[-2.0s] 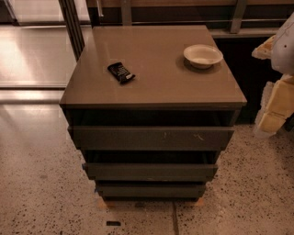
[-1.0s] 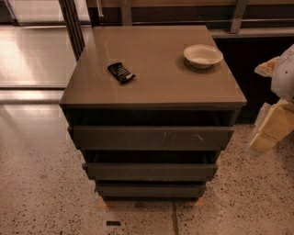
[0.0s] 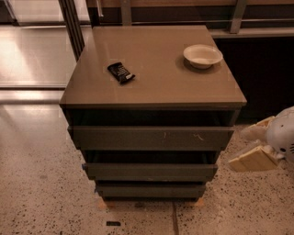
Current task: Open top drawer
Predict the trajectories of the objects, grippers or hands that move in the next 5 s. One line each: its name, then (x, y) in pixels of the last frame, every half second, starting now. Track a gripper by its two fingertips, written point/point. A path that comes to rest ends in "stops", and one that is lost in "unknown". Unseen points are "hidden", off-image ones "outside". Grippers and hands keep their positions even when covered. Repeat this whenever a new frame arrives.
robot gripper: (228, 165)/(241, 134) (227, 161)/(236, 140) (227, 157)/(231, 146) (223, 161)/(225, 157) (212, 182)/(215, 177) (212, 175)/(214, 171) (205, 172)/(208, 169) (197, 163)/(199, 160) (193, 149)/(195, 146) (189, 131)/(191, 129) (183, 124)/(186, 122)

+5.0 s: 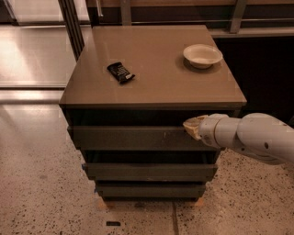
grey top drawer: (151, 129) (151, 129) (151, 129) (151, 129) (151, 130) (151, 132) (150, 134) (151, 136) (151, 139) (150, 142) (150, 146)
robot gripper: (183, 124)/(186, 122) (186, 122)/(188, 119) (187, 117)/(190, 115) (188, 119)/(191, 117) (188, 122)/(191, 119) (188, 124)/(191, 121) (188, 127)/(190, 125) (189, 129)/(191, 127) (190, 136)/(192, 134) (191, 141)/(194, 139) (194, 148)/(196, 145)

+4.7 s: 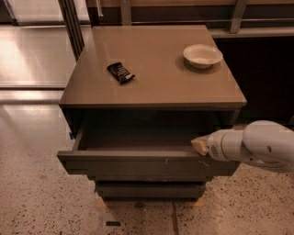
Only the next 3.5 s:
grey top drawer: (150, 143) (150, 147) (150, 152) (150, 155) stops
robot gripper: (191, 142)/(193, 140) (195, 150)/(197, 148) (198, 156)/(200, 154) (201, 153)/(203, 150) (206, 135)/(209, 132) (200, 144)/(218, 128) (194, 152)/(227, 123) (190, 158)/(233, 121)

